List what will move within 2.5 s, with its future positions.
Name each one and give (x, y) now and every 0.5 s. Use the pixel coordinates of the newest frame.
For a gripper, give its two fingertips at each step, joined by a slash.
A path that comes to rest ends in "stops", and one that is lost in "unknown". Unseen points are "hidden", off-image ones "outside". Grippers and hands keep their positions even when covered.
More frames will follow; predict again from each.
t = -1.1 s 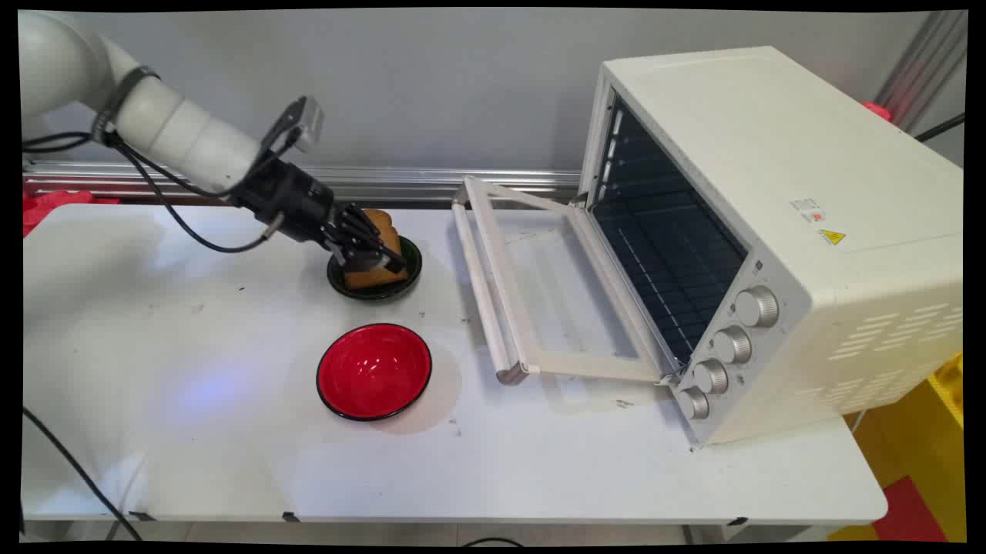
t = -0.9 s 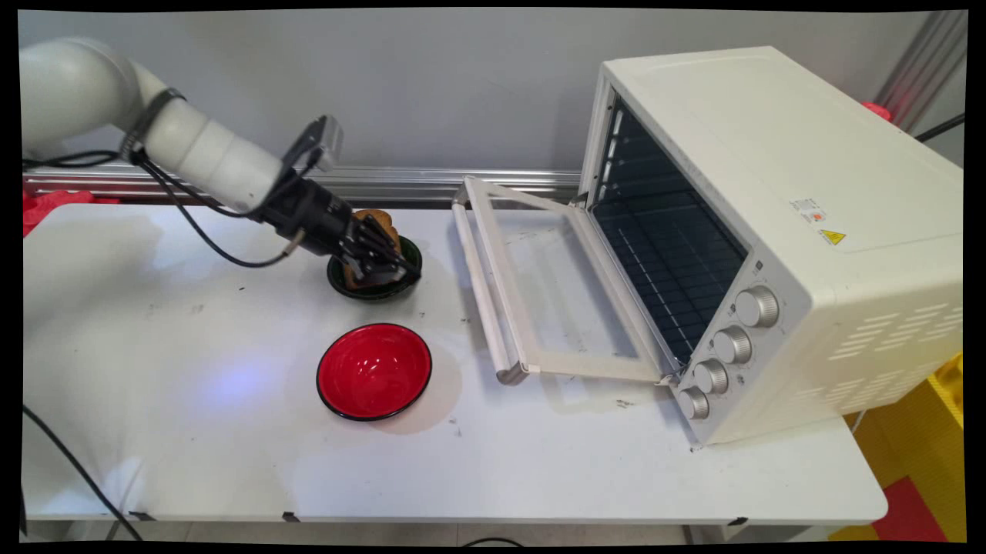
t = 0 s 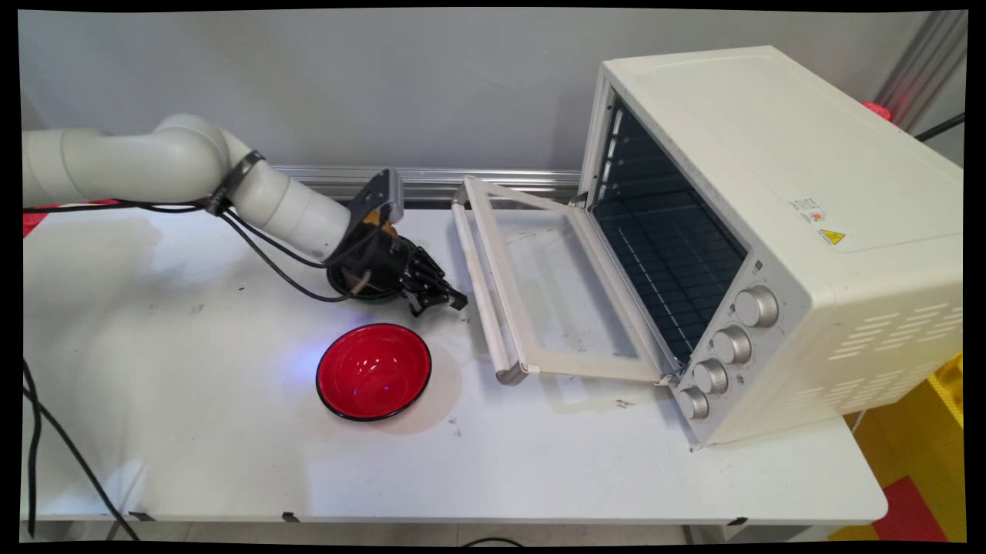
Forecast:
oven door with glass window: (556, 282) (556, 282) (560, 278) (570, 268) (583, 255) (604, 241)
black robot gripper: (465, 299)/(459, 306) (478, 300)/(472, 308) (488, 287)/(481, 295) (507, 264)/(501, 272) (528, 239)/(524, 247) (549, 216)/(544, 223)

